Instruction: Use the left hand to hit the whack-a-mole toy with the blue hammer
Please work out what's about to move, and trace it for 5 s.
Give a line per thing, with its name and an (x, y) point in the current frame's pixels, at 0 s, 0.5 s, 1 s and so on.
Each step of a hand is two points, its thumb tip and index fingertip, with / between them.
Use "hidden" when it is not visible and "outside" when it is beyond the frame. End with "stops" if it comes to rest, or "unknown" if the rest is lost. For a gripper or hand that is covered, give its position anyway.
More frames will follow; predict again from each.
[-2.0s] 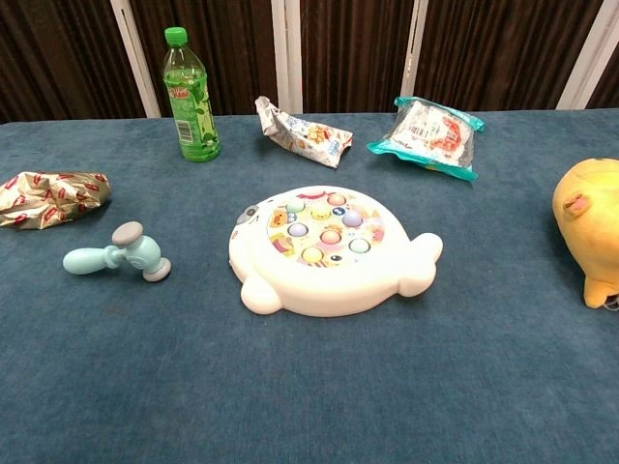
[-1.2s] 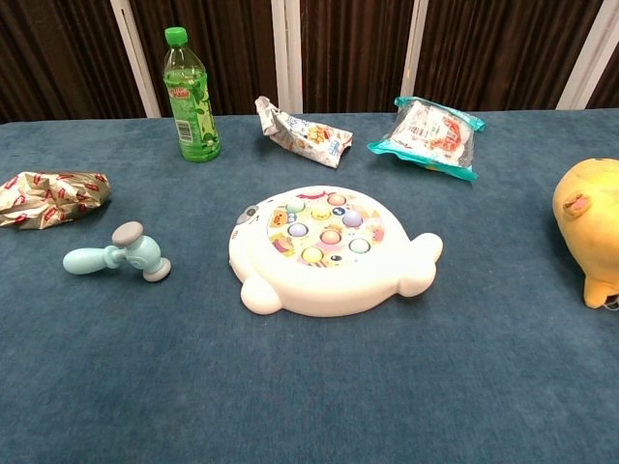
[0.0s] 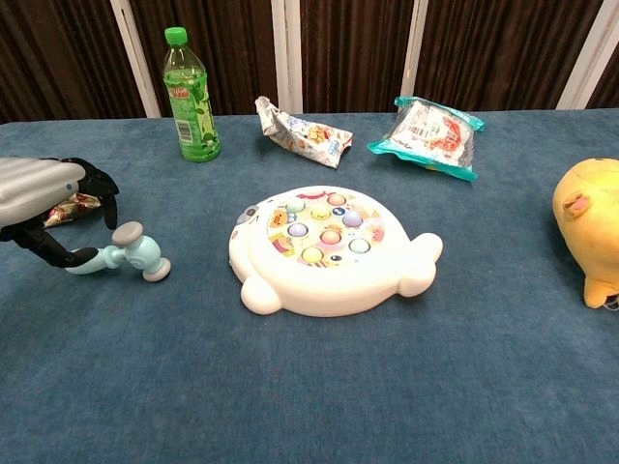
light blue toy hammer: (121, 256) (121, 256) (121, 256) (121, 256) (120, 255) (121, 247) (132, 214) (181, 161) (237, 137) (255, 164) (267, 174)
left robot hand: (96, 252)/(112, 227) (117, 260)/(131, 226) (118, 262)/(128, 228) (121, 265)/(129, 230) (123, 263)/(126, 235) (127, 255)/(123, 237) (139, 223)/(132, 206) (187, 170)/(182, 152) (244, 146)/(240, 129) (261, 172)/(257, 156) (273, 181)/(269, 164)

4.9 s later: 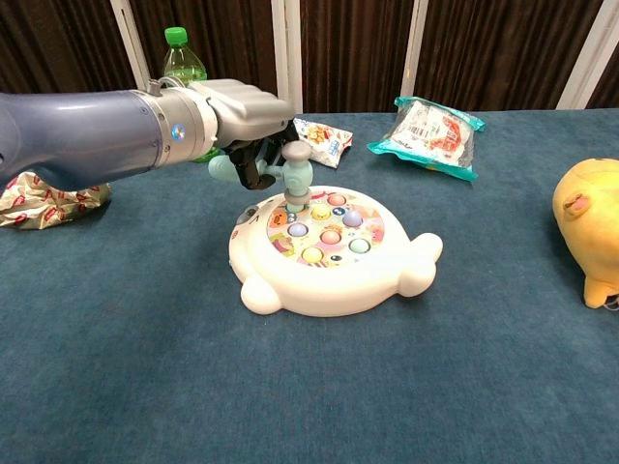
light blue toy hammer: (267, 173) (265, 177) (278, 170) (290, 174) (291, 182) (283, 167) (206, 184) (130, 222) (112, 247) (111, 261) (109, 264)
left robot hand: (274, 180)/(270, 163) (270, 183)/(266, 168) (283, 178)/(279, 162) (296, 182)/(291, 166) (297, 189)/(291, 174) (289, 176)/(284, 159) (210, 193)/(208, 174) (130, 232)/(131, 212) (108, 257)/(109, 238) (105, 273)/(110, 251) (98, 287)/(116, 248)

